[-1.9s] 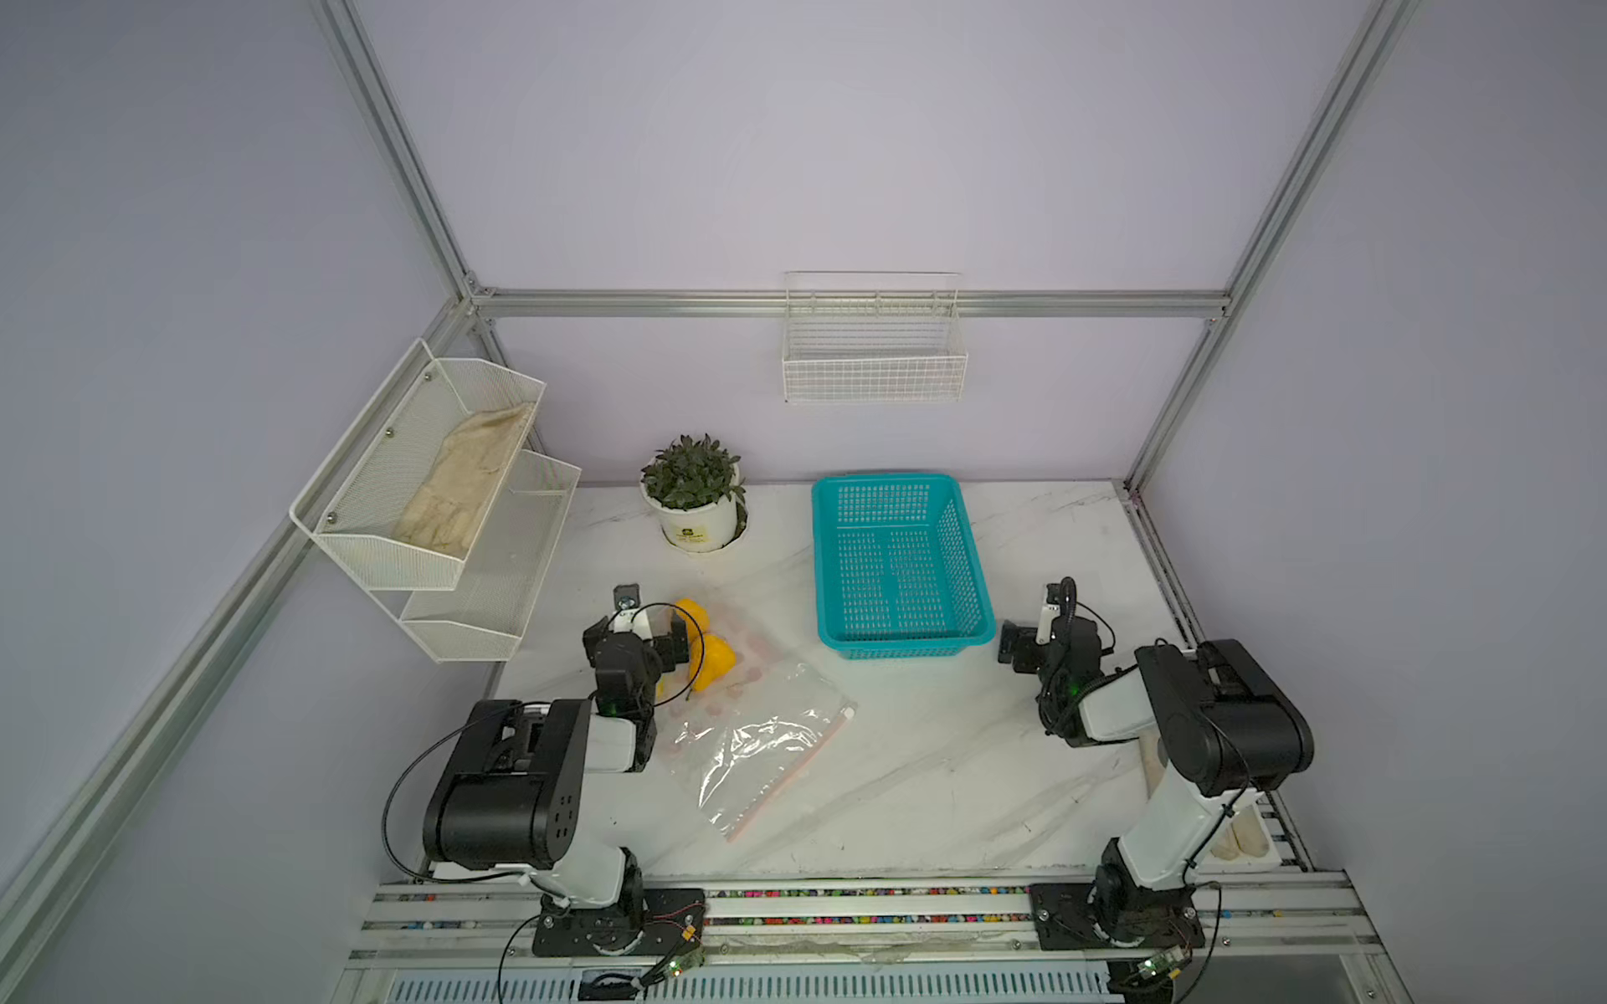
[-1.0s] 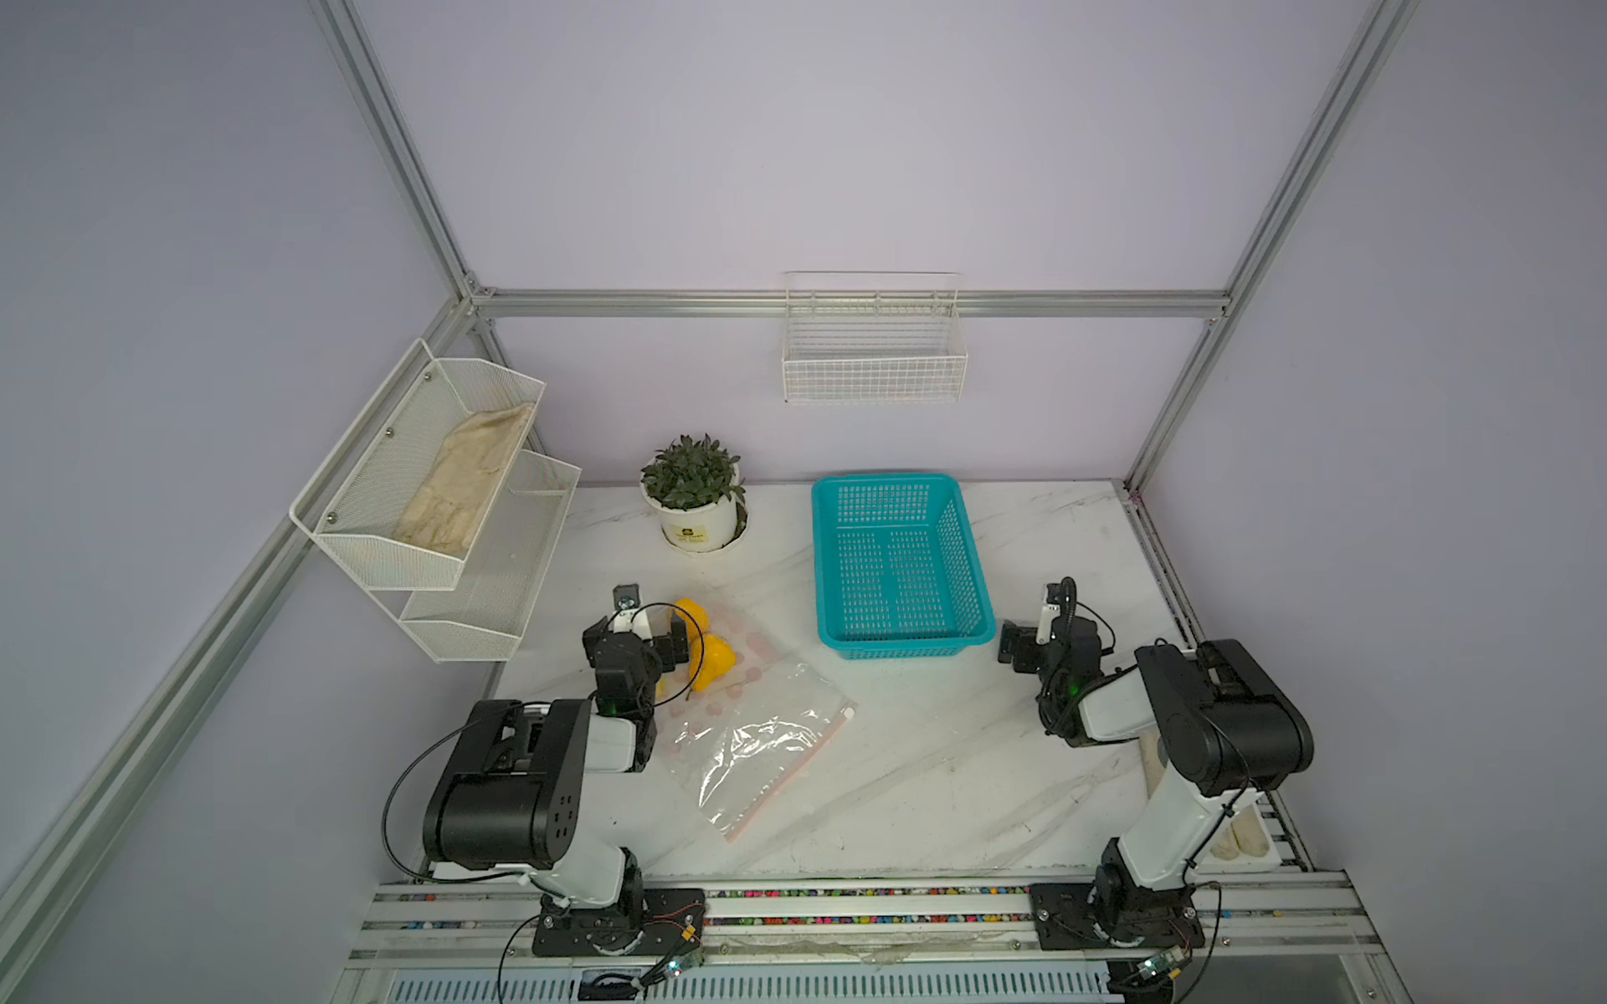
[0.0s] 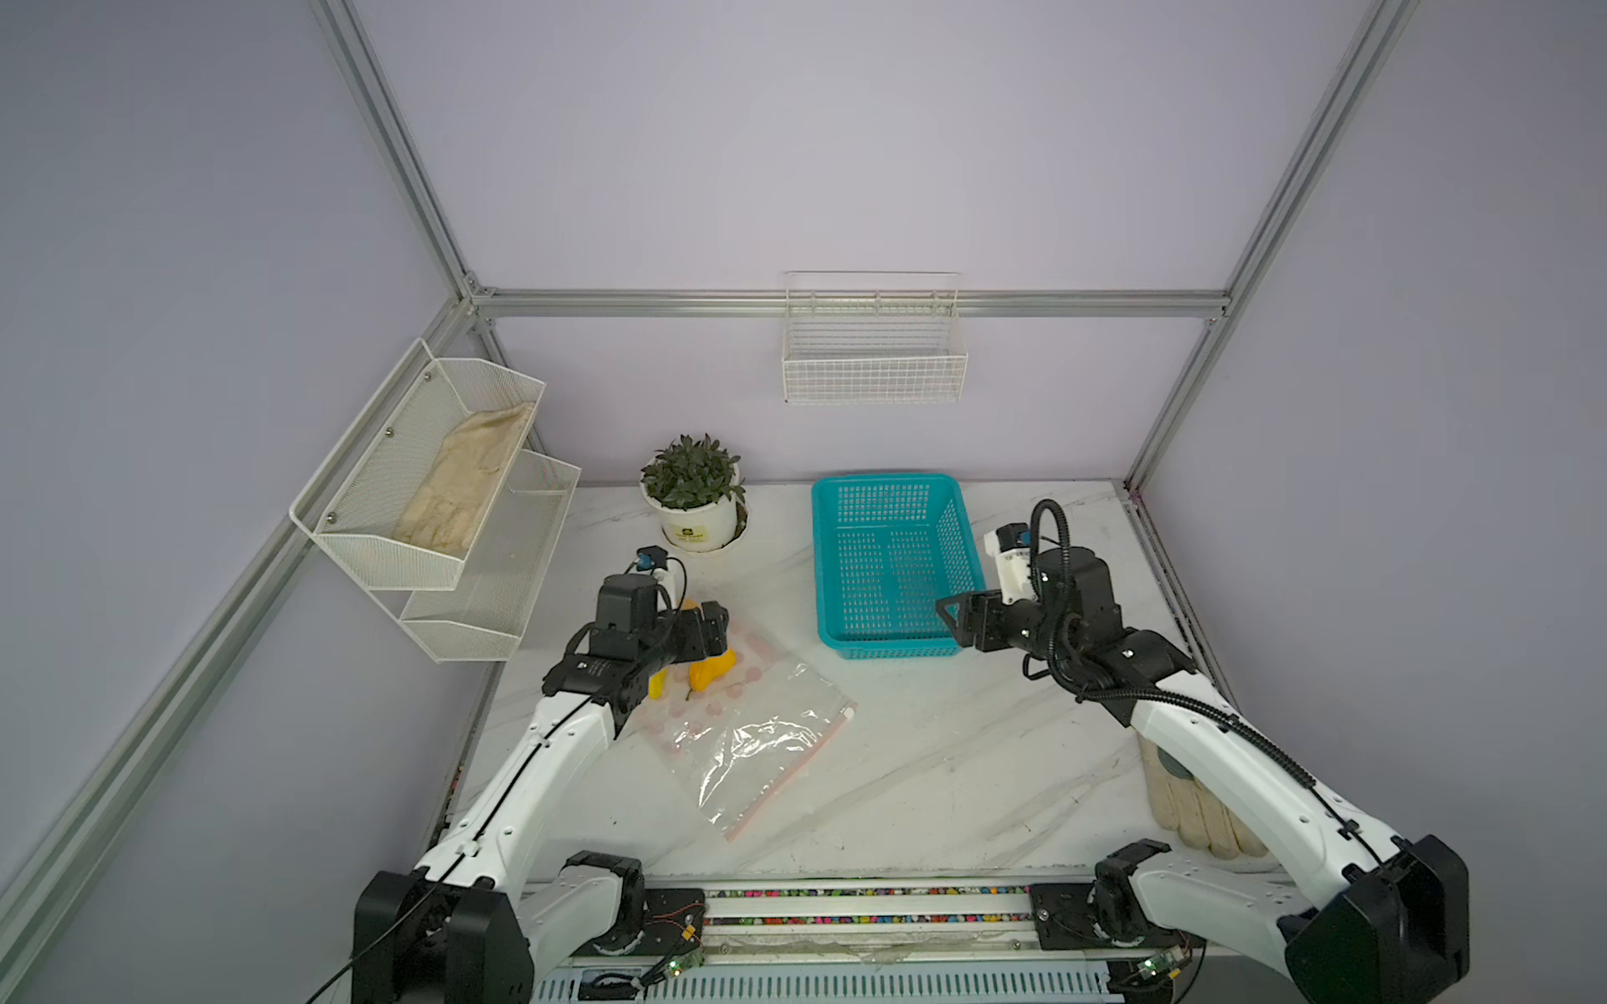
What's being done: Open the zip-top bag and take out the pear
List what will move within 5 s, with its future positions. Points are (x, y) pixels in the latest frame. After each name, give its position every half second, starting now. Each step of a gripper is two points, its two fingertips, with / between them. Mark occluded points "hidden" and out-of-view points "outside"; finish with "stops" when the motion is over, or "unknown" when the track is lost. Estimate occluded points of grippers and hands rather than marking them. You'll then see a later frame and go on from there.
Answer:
orange-yellow pear: (686, 622) (686, 622) (686, 622) (684, 620) (678, 612) (688, 622) (708, 638) (713, 640) (716, 643) (728, 650) (730, 651)
robot's left gripper: (674, 621)/(726, 615) (759, 687)/(804, 719) (758, 756)/(793, 785) (754, 772)/(773, 787) (754, 754)/(755, 755) (770, 738)/(771, 738) (770, 738)/(771, 738) (751, 738)/(752, 739) (743, 735)/(744, 736) (710, 652)/(765, 682) (799, 602)/(827, 629)
robot's right gripper: (941, 603)/(979, 599) (933, 622)/(974, 606) (934, 620)/(976, 603) (934, 618)/(977, 601) (925, 636)/(957, 615) (887, 689)/(896, 655) (843, 687)/(841, 649) (826, 669)/(824, 653) (824, 657)/(824, 656) (817, 624)/(816, 623) (825, 643)/(824, 642)

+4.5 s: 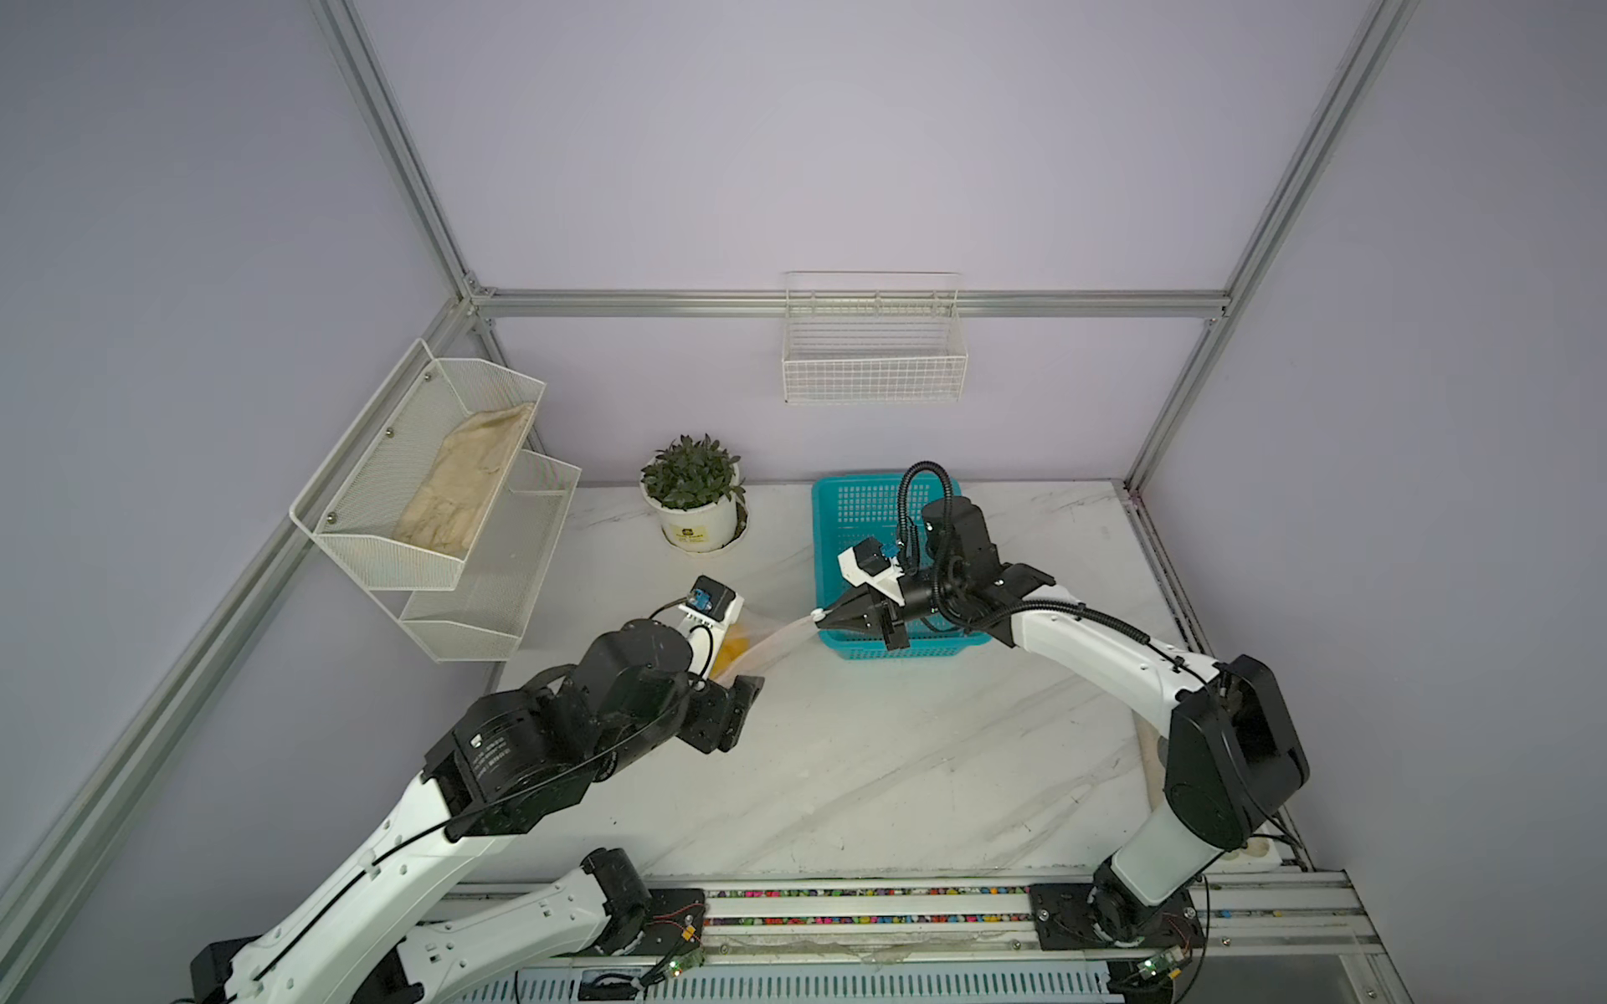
robot's left gripper: (710, 652)/(765, 682) (799, 602)/(827, 629) (830, 621)/(846, 643) (831, 631)/(835, 637) (815, 645)/(817, 648) (775, 676)/(778, 679) (744, 699)/(748, 701) (725, 698)/(755, 722) (775, 669)/(802, 684) (775, 689)/(788, 696) (786, 679)/(787, 679)
robot's right gripper: (817, 624)/(816, 623) (825, 643)/(824, 642) (824, 642)/(824, 641) (826, 644)/(825, 643) (825, 647)/(825, 646) (849, 627)/(849, 626) (867, 605)/(867, 605) (862, 610)/(862, 610) (836, 641)/(836, 640) (838, 645)/(838, 644) (850, 653)/(855, 616)

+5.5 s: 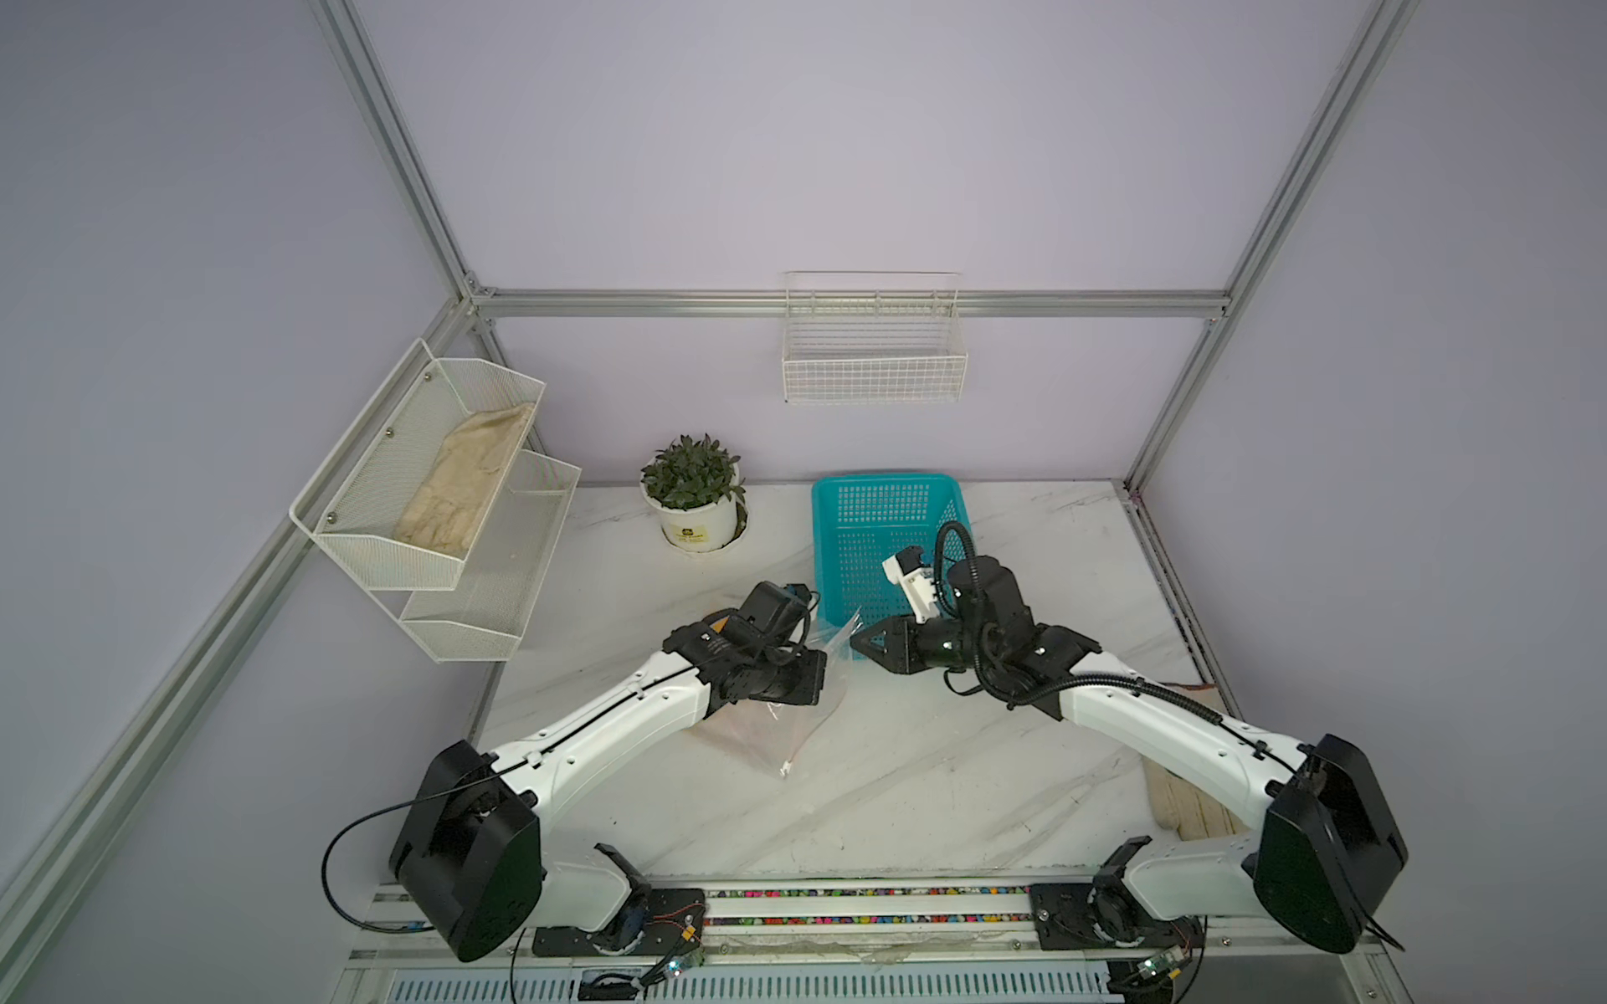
clear zip-top bag: (763, 683) (768, 680) (763, 675) (754, 681) (745, 687) (741, 688) (741, 690) (742, 691) (736, 693) (723, 695) (728, 708)
orange-yellow pear: hidden hidden hidden hidden hidden (713, 678) (709, 676) (721, 697) (721, 716) (723, 718) (743, 738)
yellow pear: hidden (675, 683) hidden hidden hidden (670, 693) (668, 693) (685, 709) stops
robot's left gripper: (818, 682)/(819, 682) (827, 671)/(828, 671) (812, 645)/(812, 645) (818, 648)/(819, 648) (796, 651)/(836, 660) (645, 592)/(696, 583) (657, 662)/(691, 646) (689, 686)/(714, 674) (722, 684)/(728, 681) (730, 685)/(730, 684) (702, 686)/(702, 686)
robot's right gripper: (851, 642)/(859, 641) (839, 688)/(842, 689) (848, 700)/(856, 701) (788, 689)/(803, 683) (765, 684)/(790, 677) (763, 687)/(787, 678) (757, 695)/(779, 679) (734, 700)/(758, 685) (719, 700)/(750, 688) (699, 716)/(735, 704) (728, 732)/(760, 722)

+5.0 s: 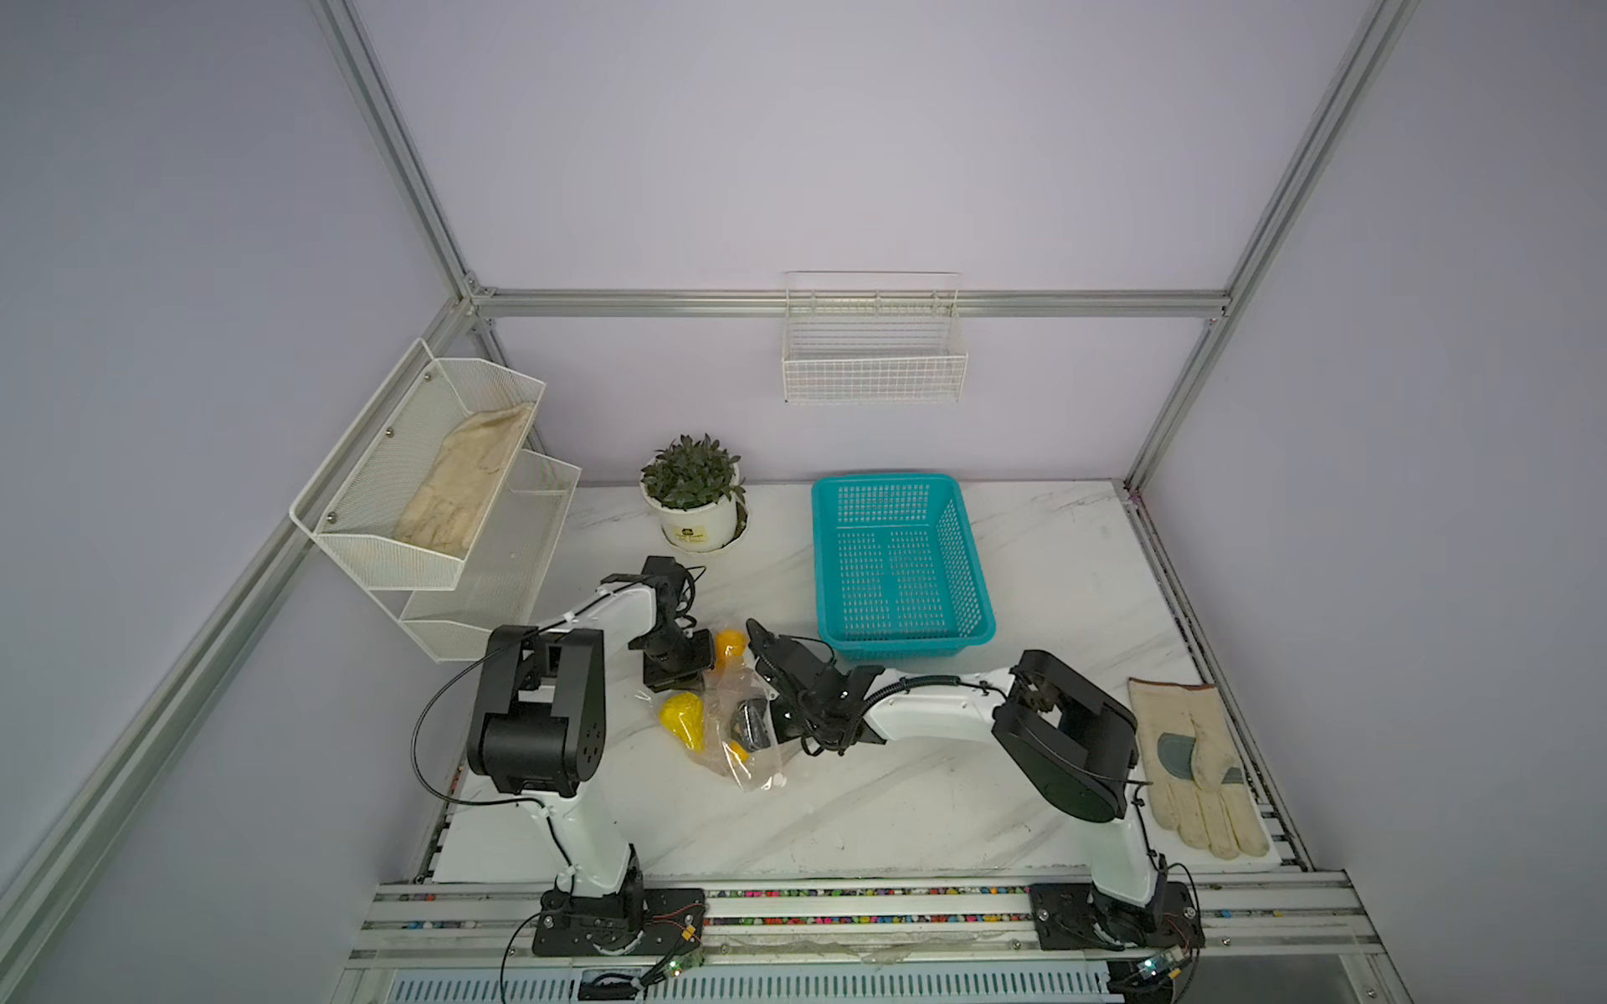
orange-yellow pear: (743, 738) (801, 745) (832, 648) (860, 575) (870, 549) (859, 533) stops
robot's left gripper: (702, 686)/(702, 686) (664, 690)/(665, 690) stops
robot's right gripper: (728, 732)/(760, 722) (782, 730)/(814, 717) (820, 685)/(854, 668) (845, 558)/(877, 554) (870, 537)/(896, 554) (856, 516)/(877, 543) (850, 513)/(882, 543) (857, 498)/(894, 513) (838, 620)/(860, 615) (840, 717)/(848, 712) (812, 727)/(816, 722)

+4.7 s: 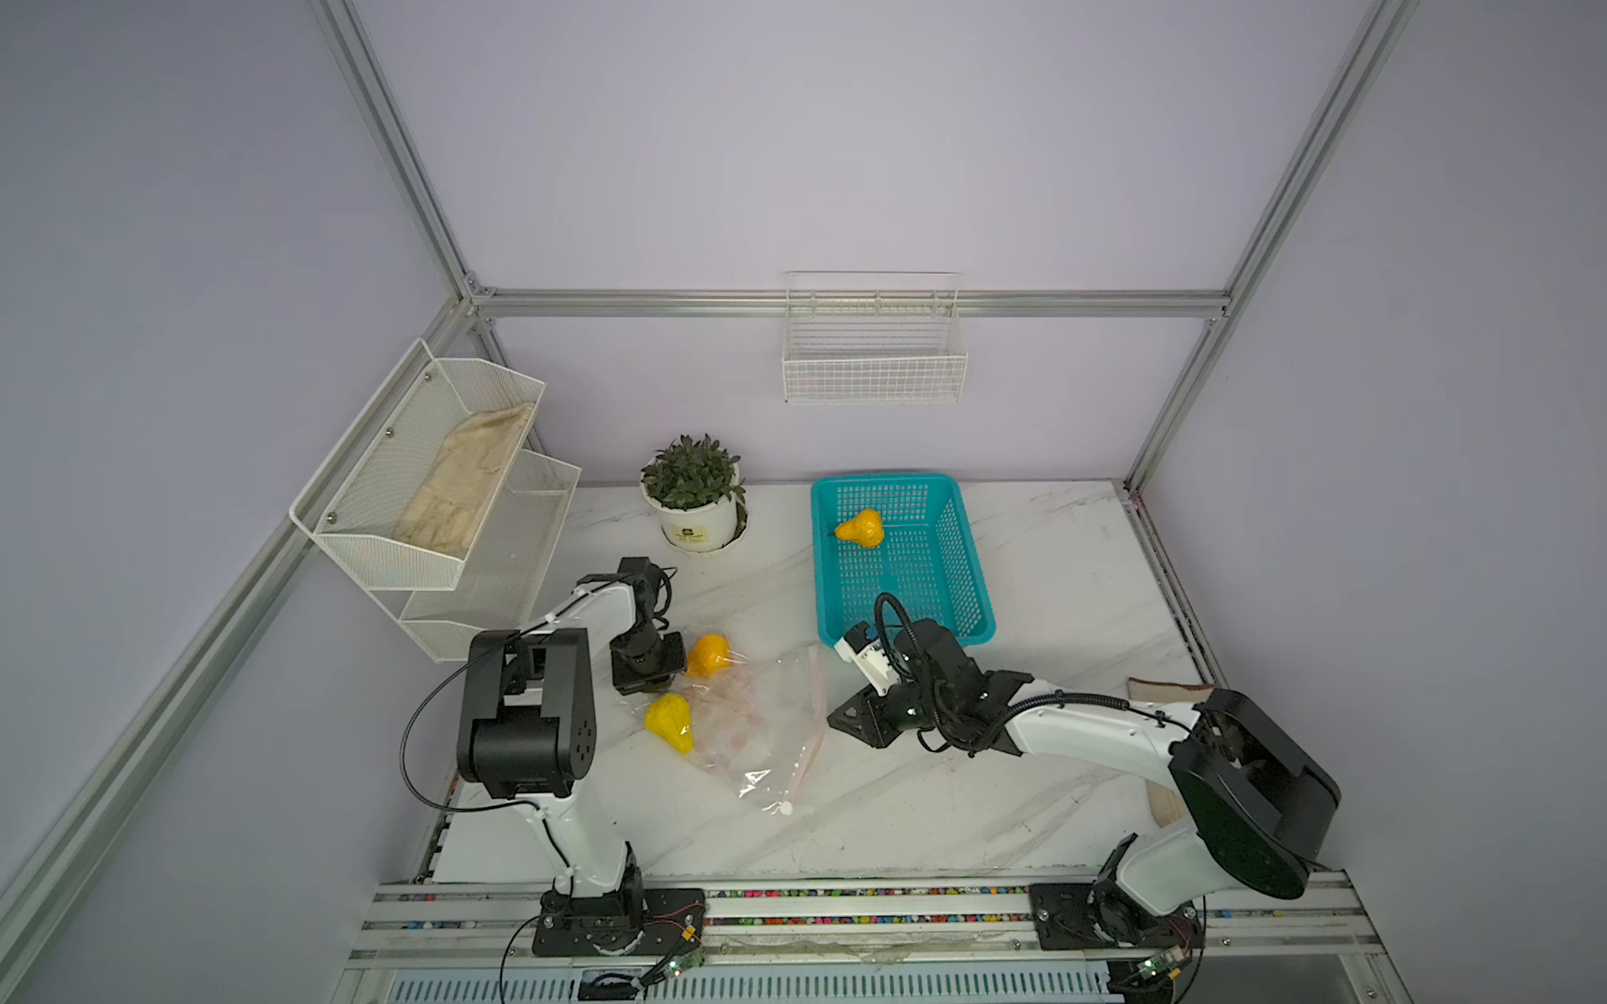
clear zip-top bag: (748, 715) (738, 723) (725, 729) (717, 732) (735, 730) (743, 730) (750, 735) (746, 732) (743, 725) (752, 726) (757, 728)
yellow pear: (668, 720) (668, 722) (669, 722) (673, 719) (687, 713) (694, 722) (707, 741) (716, 741) (722, 737) stops
orange-yellow pear: (711, 655) (711, 657) (715, 658) (727, 659) (730, 652) (728, 651) (739, 661) stops
robot's left gripper: (666, 691)/(667, 690) (667, 691)/(667, 690) (677, 690)/(677, 690) (713, 683)/(715, 682) (641, 651)/(672, 636) (656, 706)/(682, 692) (698, 718)/(699, 717) (716, 709)/(716, 708) stops
robot's right gripper: (829, 723)/(835, 718) (795, 735)/(800, 730) (739, 763)/(749, 751) (708, 739)/(720, 728) (758, 734)/(767, 727) (760, 744)/(770, 735) (726, 764)/(742, 747) (718, 765)/(738, 745) (726, 731)/(736, 722) (750, 735)/(758, 729) (762, 758)/(767, 754)

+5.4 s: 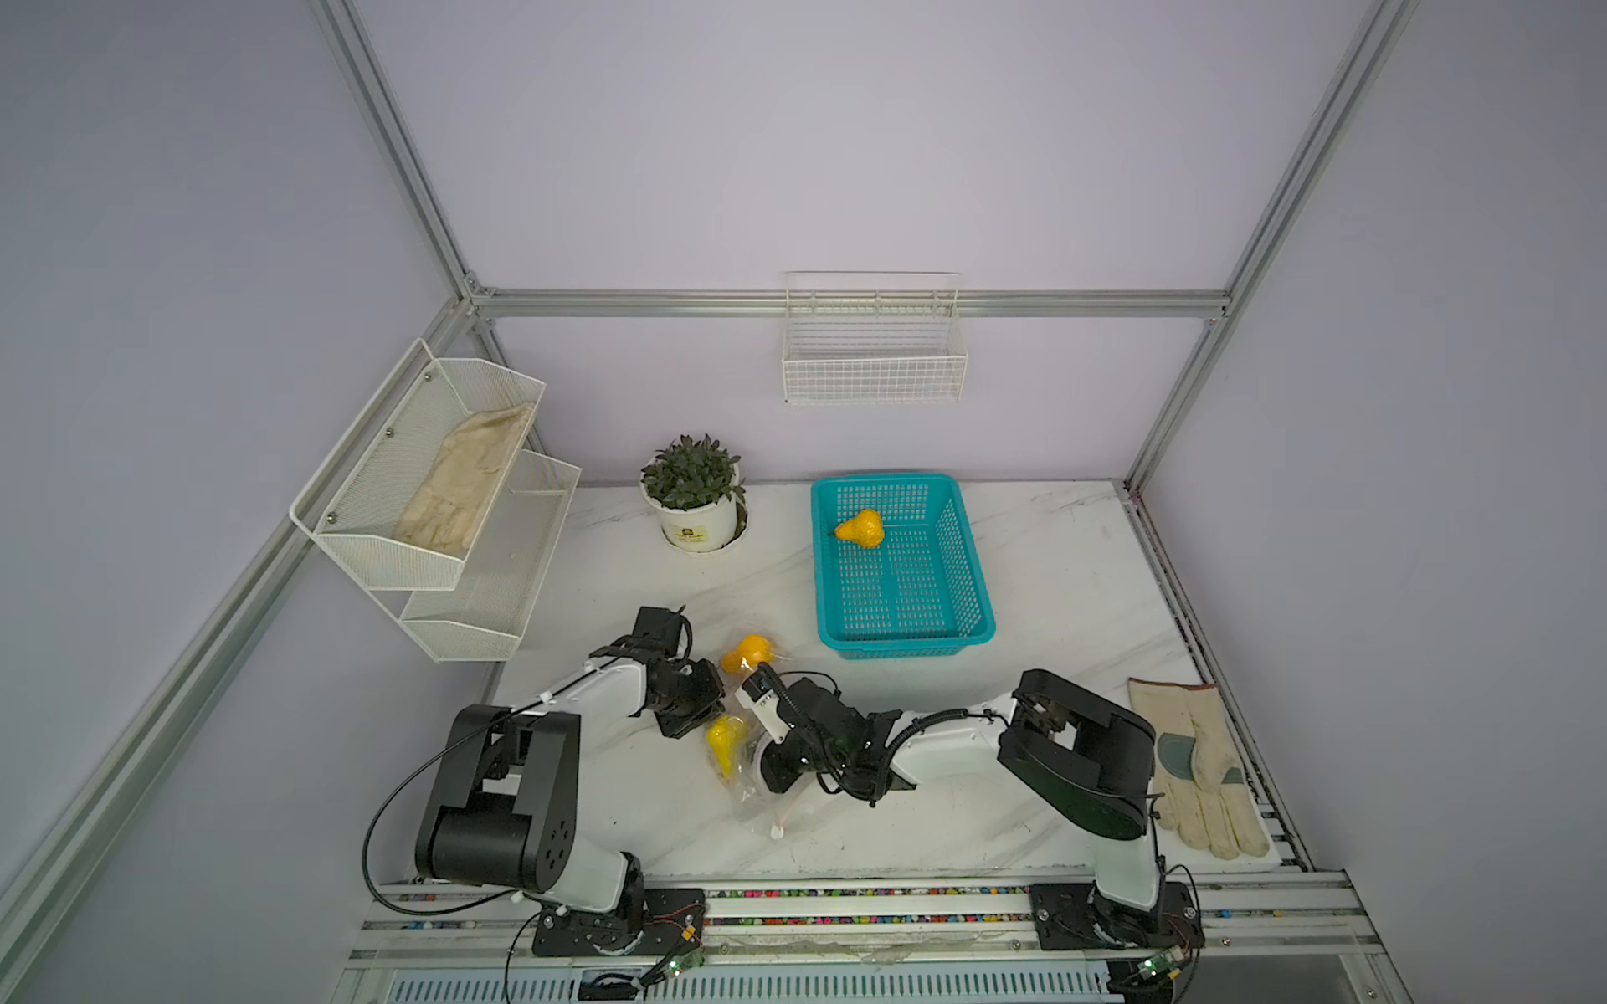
yellow pear: (726, 743) (728, 739) (732, 736) (738, 737) (761, 738) (809, 728) (860, 666) (876, 565) (891, 555) stops
robot's right gripper: (743, 755)/(746, 752) (741, 749)/(747, 744) (724, 736)/(751, 718) (709, 750)/(742, 717) (739, 751)/(763, 723) (784, 735)/(811, 709) (842, 683)/(872, 667) (856, 536)/(887, 530) (881, 527)/(910, 529) (883, 506)/(921, 506) (850, 600)/(875, 592)

